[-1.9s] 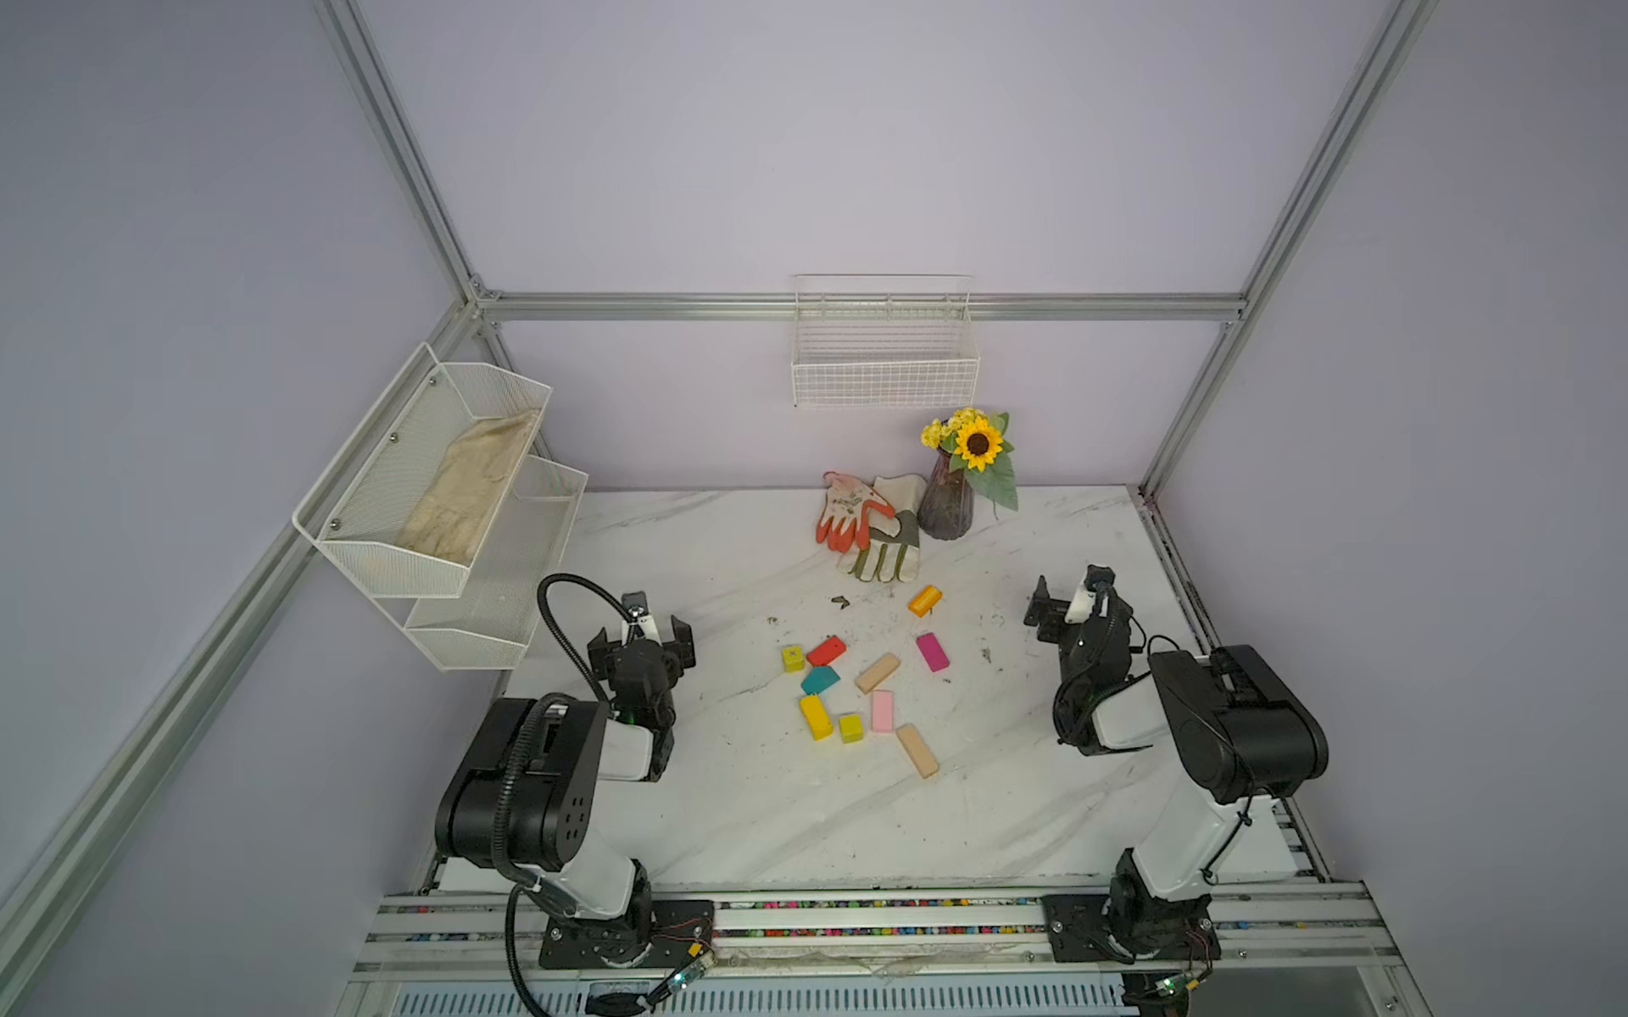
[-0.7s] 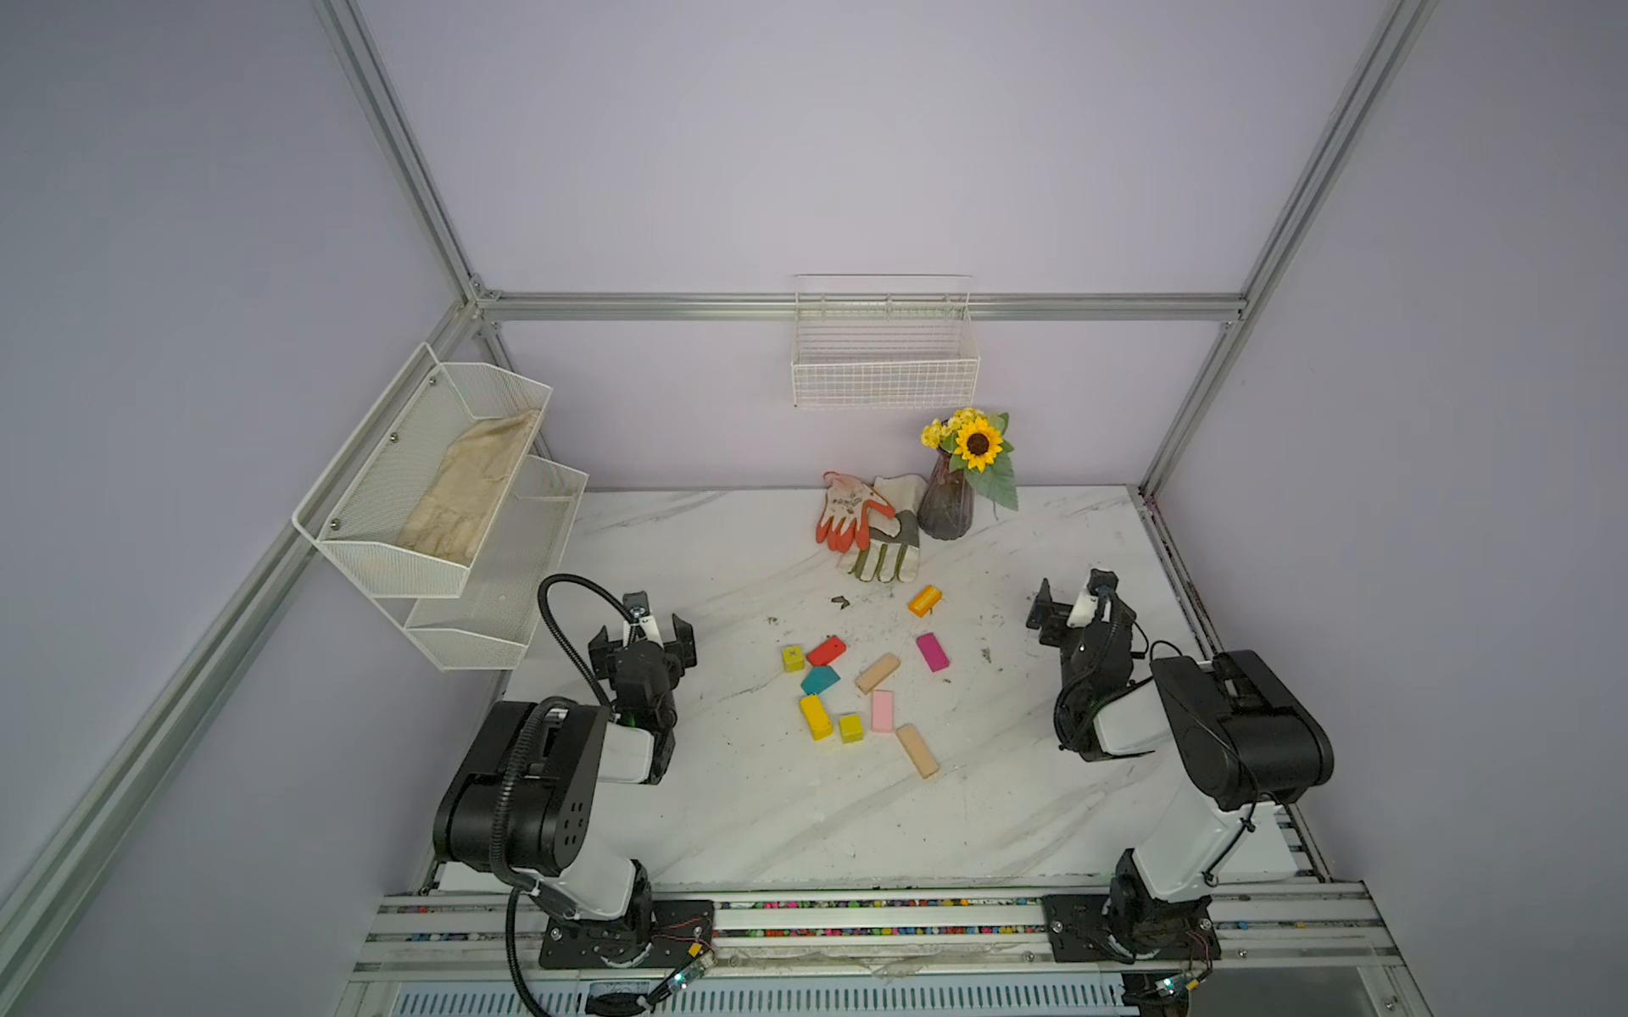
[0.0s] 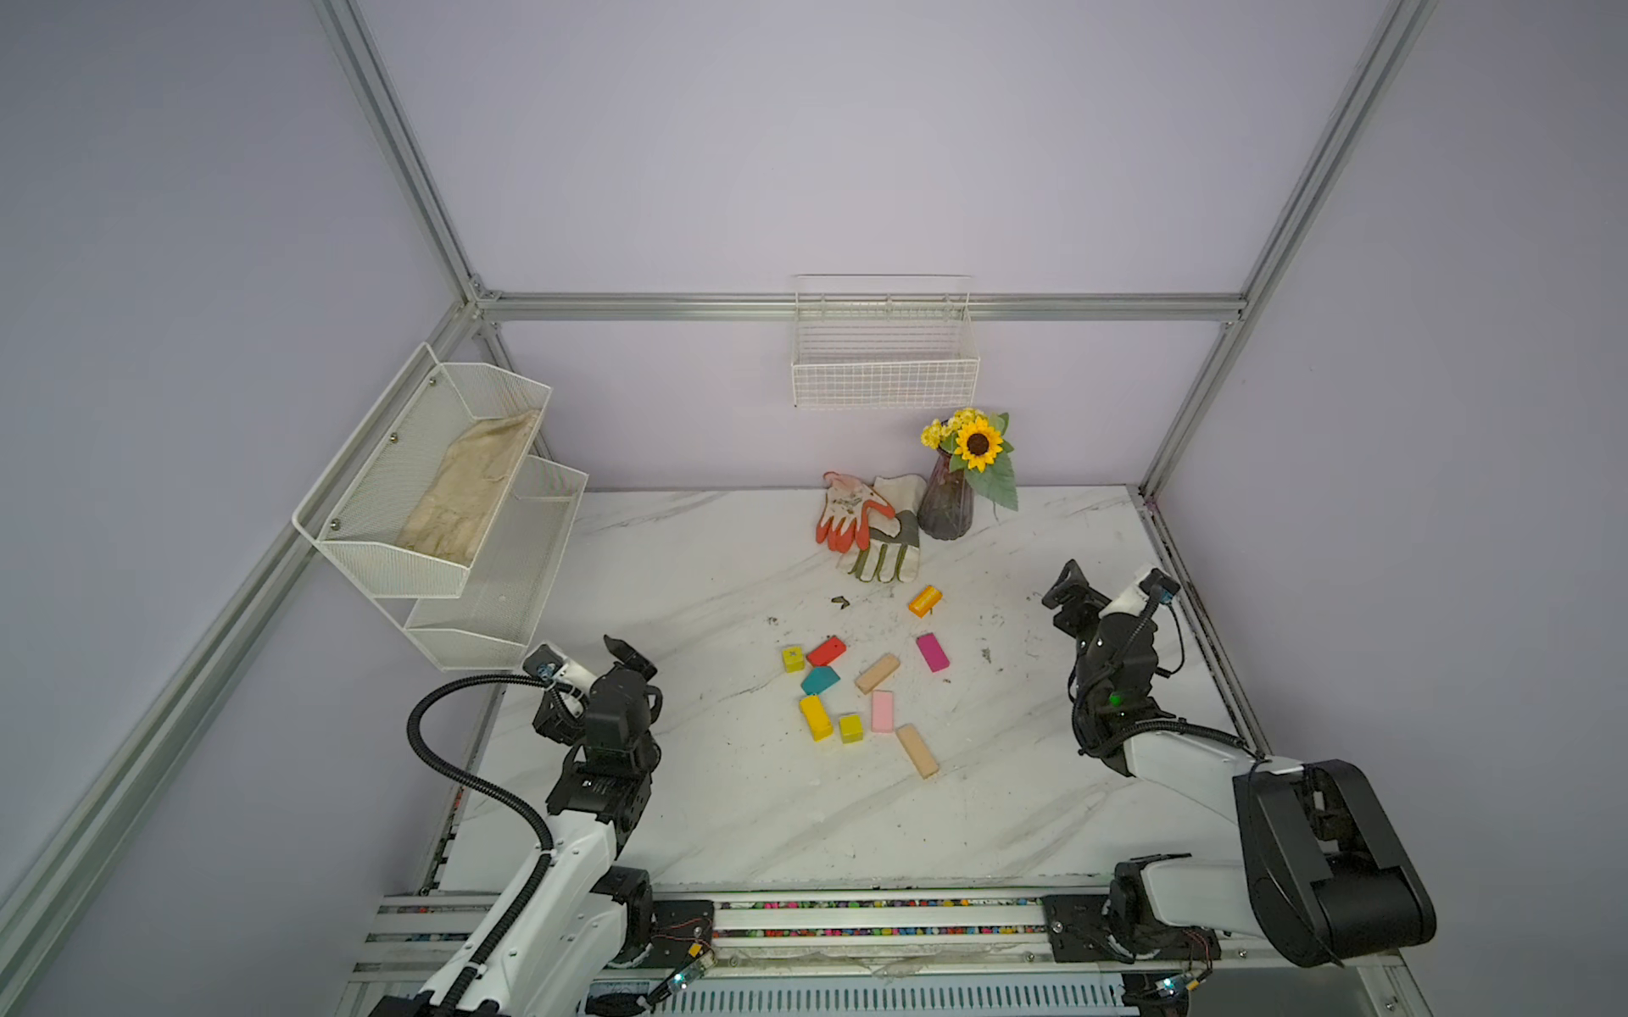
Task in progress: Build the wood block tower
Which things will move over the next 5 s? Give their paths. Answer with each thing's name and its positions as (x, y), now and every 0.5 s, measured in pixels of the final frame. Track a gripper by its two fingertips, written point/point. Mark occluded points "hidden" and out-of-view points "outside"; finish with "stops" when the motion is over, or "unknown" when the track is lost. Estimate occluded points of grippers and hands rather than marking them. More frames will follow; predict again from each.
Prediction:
robot's left gripper: (553, 688)/(609, 638) (583, 701)/(640, 660) (602, 688)/(661, 654) stops
robot's right gripper: (1068, 563)/(1120, 593) (1012, 557)/(1064, 573) (963, 585)/(1005, 593) (895, 708)/(932, 705) (897, 749)/(929, 745) (904, 749)/(924, 747) (914, 736)/(930, 735) (953, 660)/(969, 662) (1004, 616)/(1019, 620) (999, 615)/(1014, 618) (987, 603)/(1001, 606)

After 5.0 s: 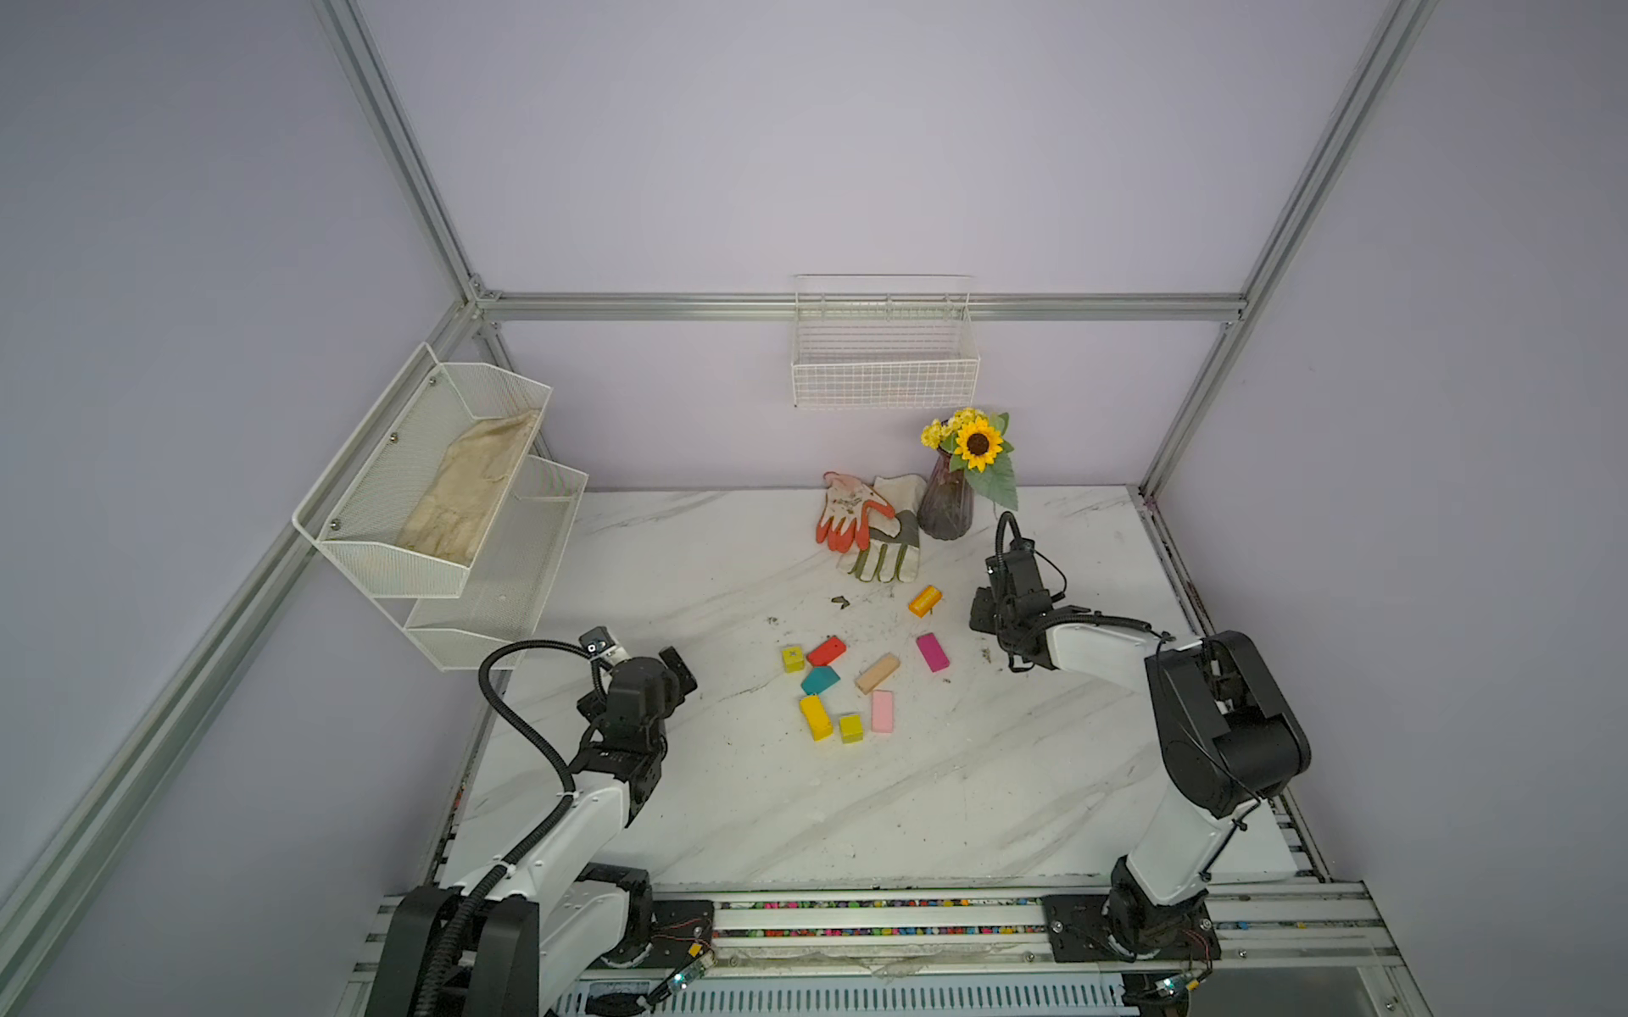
robot's left gripper: (608, 685)/(667, 652) (608, 682)/(667, 650) (609, 681)/(668, 648) (612, 677)/(671, 645) (619, 667)/(678, 638) (621, 667)/(681, 638) (621, 667)/(681, 638) (625, 667)/(684, 641) (644, 625)/(704, 608) (775, 645)/(829, 663) (850, 648)/(887, 673)
robot's right gripper: (988, 603)/(1002, 606) (977, 600)/(991, 602) (970, 602)/(997, 606) (969, 601)/(997, 605) (966, 601)/(996, 606) (965, 605)/(994, 608) (966, 603)/(990, 606) (968, 605)/(996, 608) (1004, 589)/(1037, 599) stops

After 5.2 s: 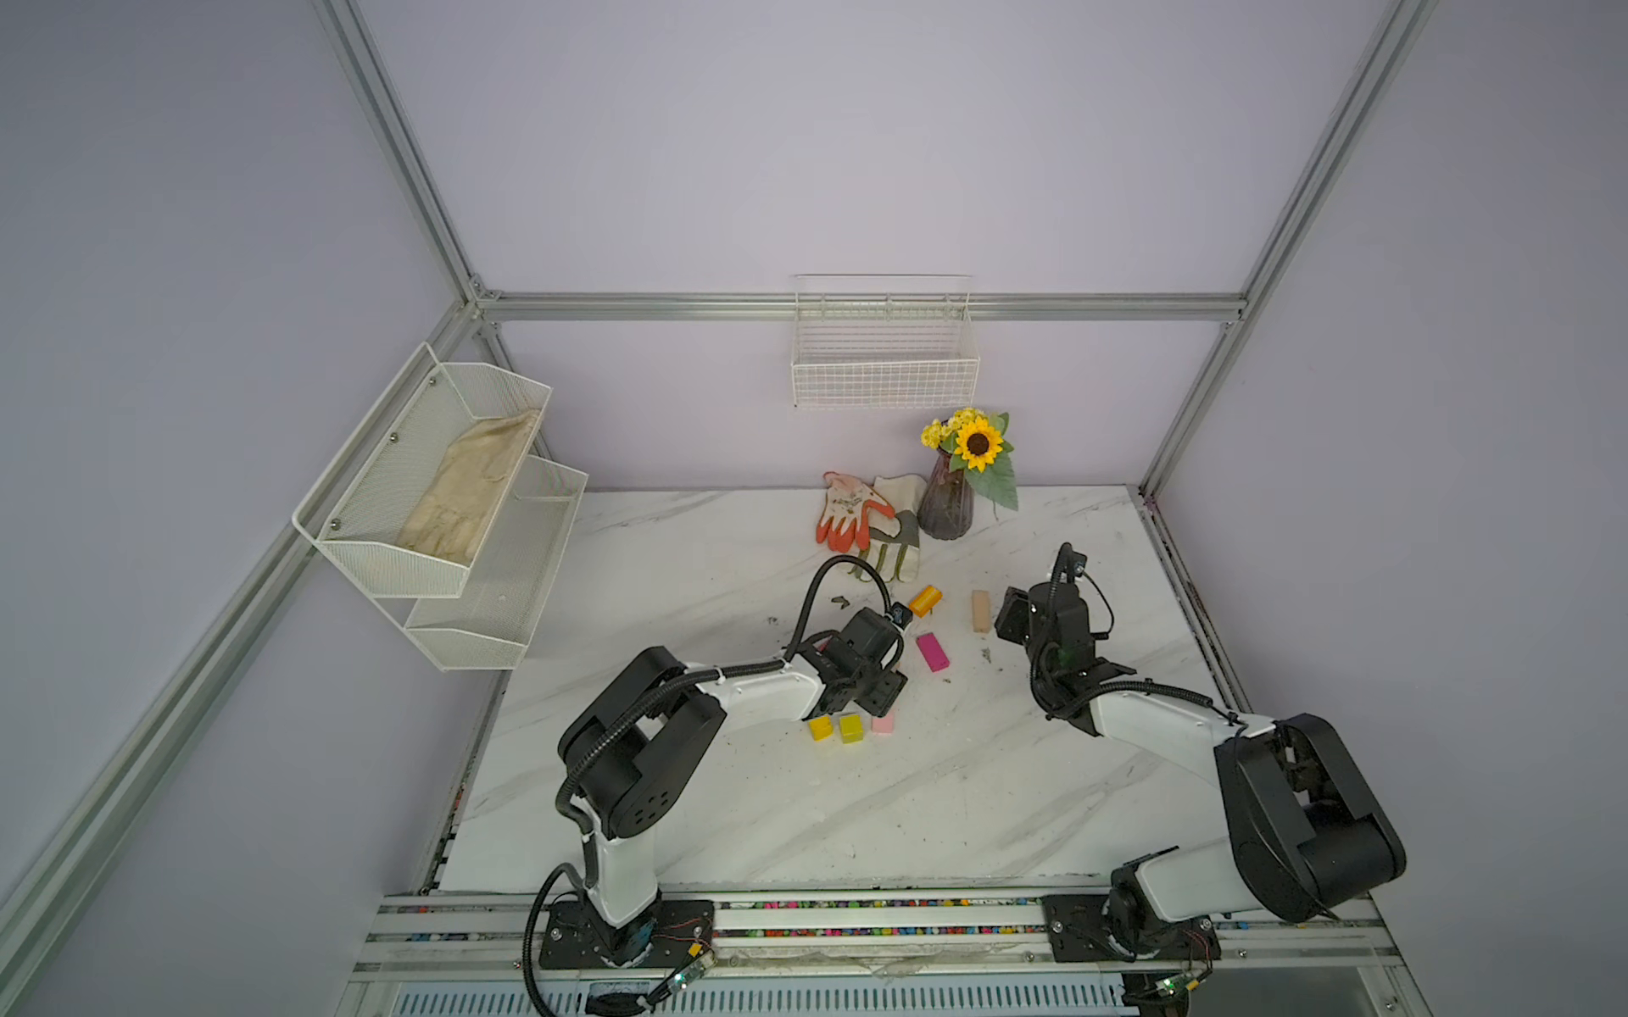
robot's left gripper: (861, 661)/(894, 685) (861, 661)/(889, 682) (868, 662)/(892, 679) (876, 666)/(886, 674) (860, 634)/(873, 640) (863, 582)/(877, 585) (933, 566)/(946, 568) (957, 581)/(970, 584) (958, 594)/(971, 596) stops

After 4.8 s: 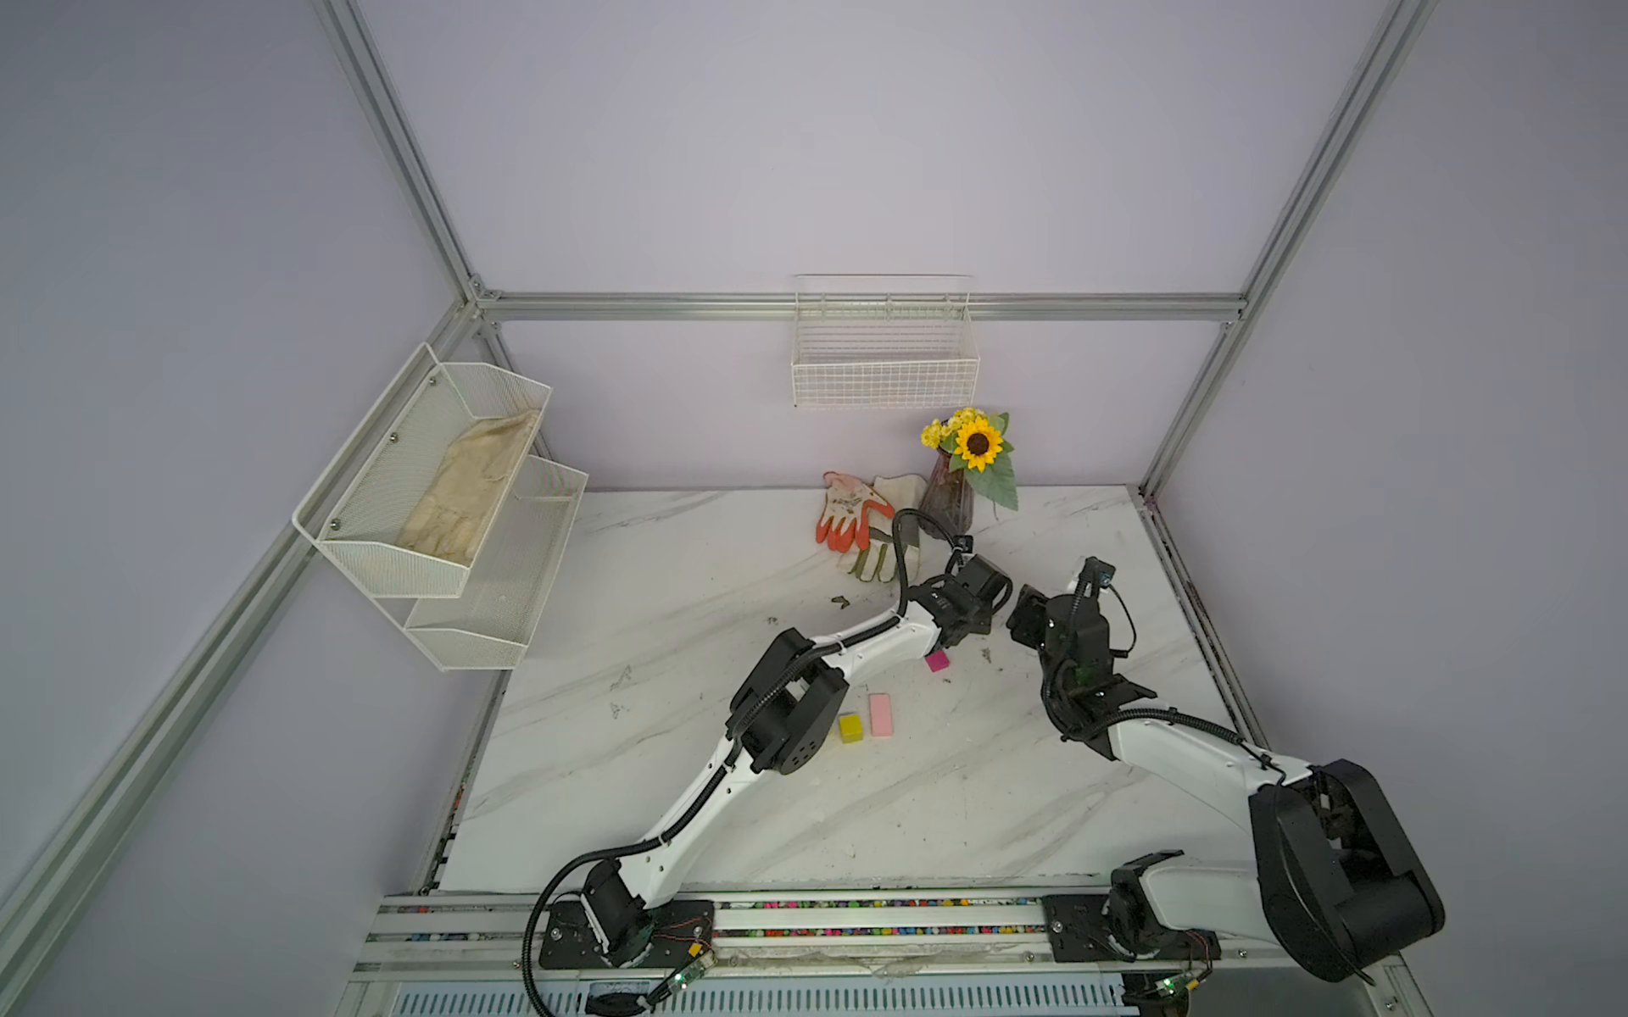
robot's left gripper: (959, 601)/(972, 602) (956, 602)/(977, 603) (956, 598)/(979, 600) (953, 569)/(971, 569) (942, 608)/(952, 609) (933, 619)/(941, 620) (947, 615)/(956, 615) (952, 615)/(960, 616) (951, 611)/(960, 612) stops
robot's right gripper: (1026, 588)/(1064, 604) (1025, 589)/(1064, 605) (1046, 587)/(1076, 603) (1033, 597)/(1049, 605) (1017, 608)/(1031, 614) (998, 611)/(1012, 616) (992, 612)/(1006, 617) (989, 612)/(1002, 616) (989, 612)/(1002, 616) (992, 610)/(1007, 615) (996, 576)/(1009, 581)

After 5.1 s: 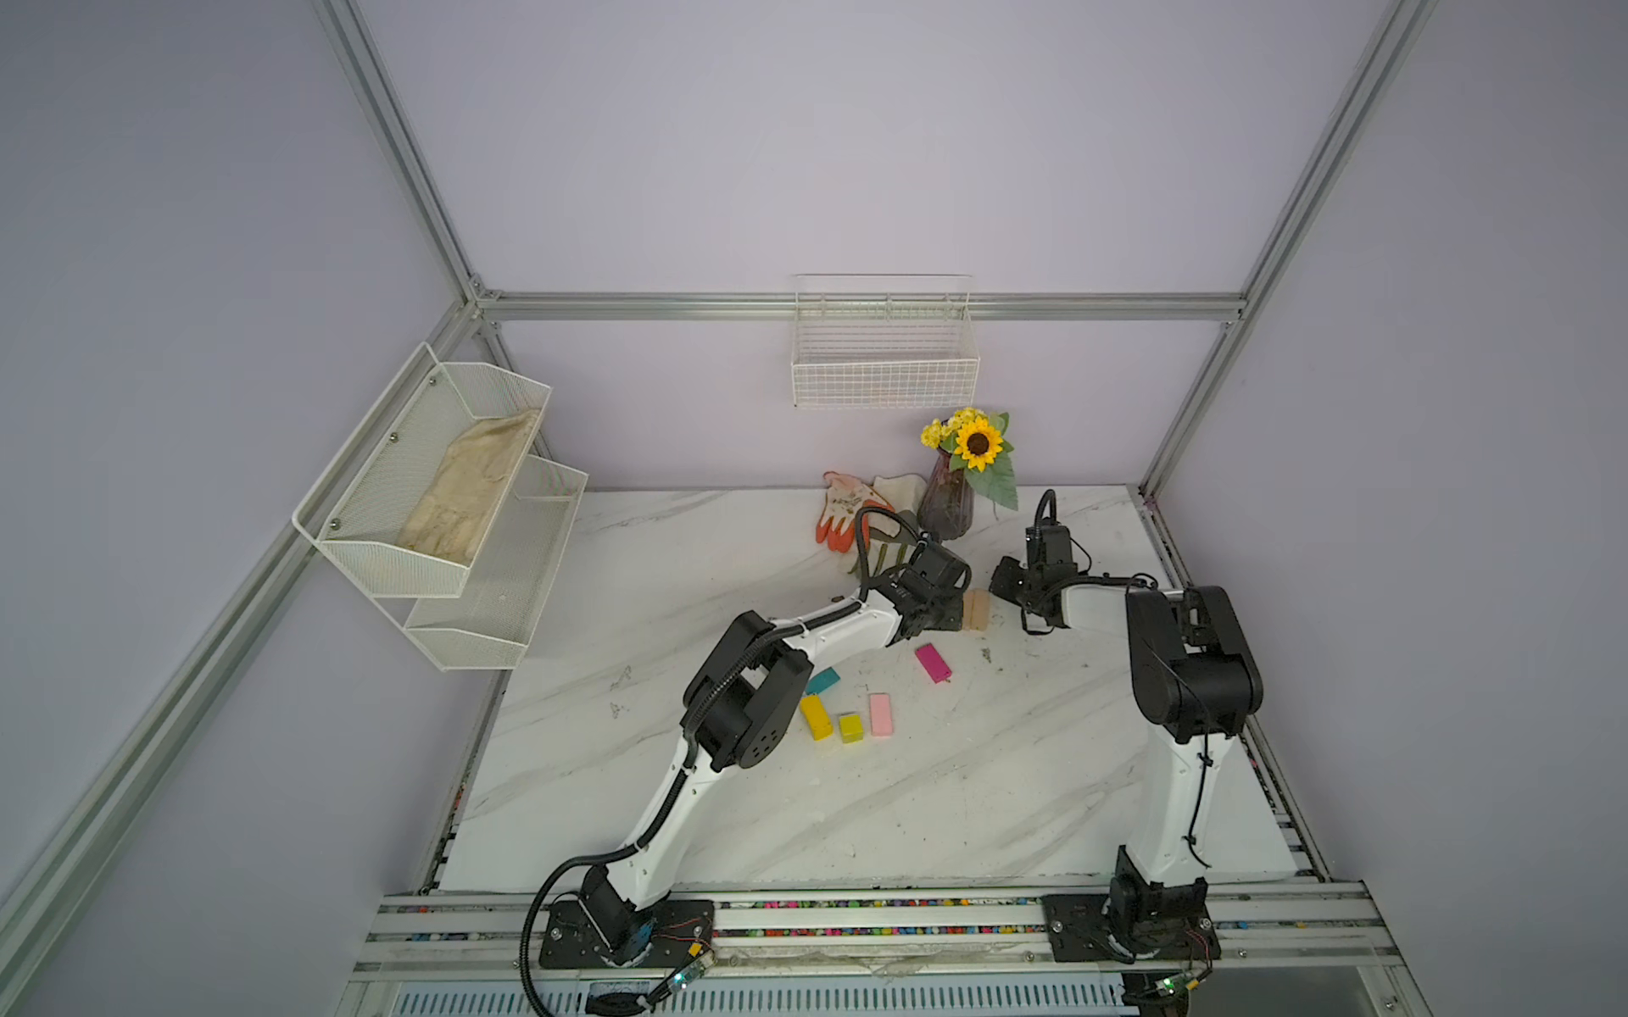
robot's right gripper: (995, 576)/(1008, 581) (977, 580)/(990, 584) (980, 583)/(992, 587) (983, 585)/(995, 589) (1015, 593)/(1028, 599) (1015, 604)/(1028, 610) (996, 605)/(1008, 610) (989, 599)/(1001, 604) (987, 596)/(999, 601) (1014, 613)/(1029, 620) (986, 638)/(1001, 644)

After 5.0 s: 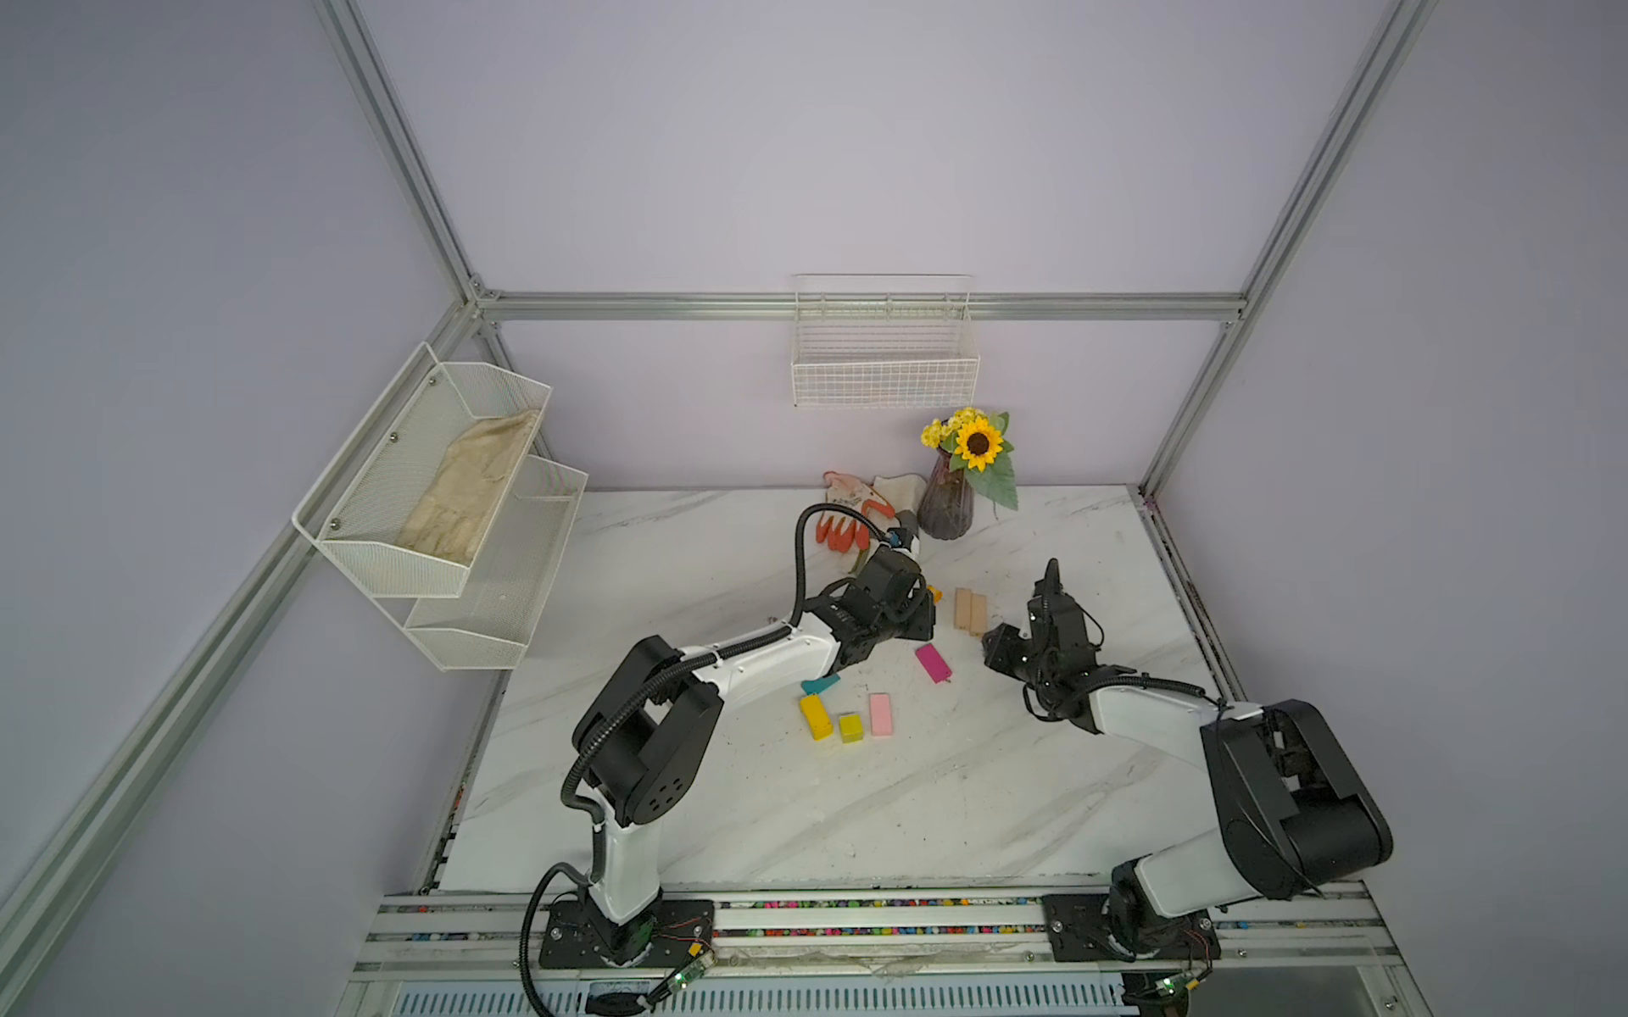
robot's left gripper: (920, 604)/(929, 604) (921, 601)/(931, 601) (919, 599)/(929, 600) (917, 597)/(926, 597) (917, 595)/(926, 596) (916, 593)/(926, 594) (916, 592)/(925, 593) (914, 598)/(923, 598) (854, 597)/(867, 597) (639, 661)/(678, 648) (641, 674)/(678, 660)
robot's right gripper: (986, 638)/(1001, 644) (981, 637)/(996, 643) (981, 639)/(996, 645) (979, 637)/(994, 643) (979, 636)/(993, 641) (978, 632)/(993, 638) (978, 631)/(993, 637) (978, 630)/(993, 636) (972, 608)/(998, 616) (920, 644)/(959, 646) (930, 682)/(958, 684)

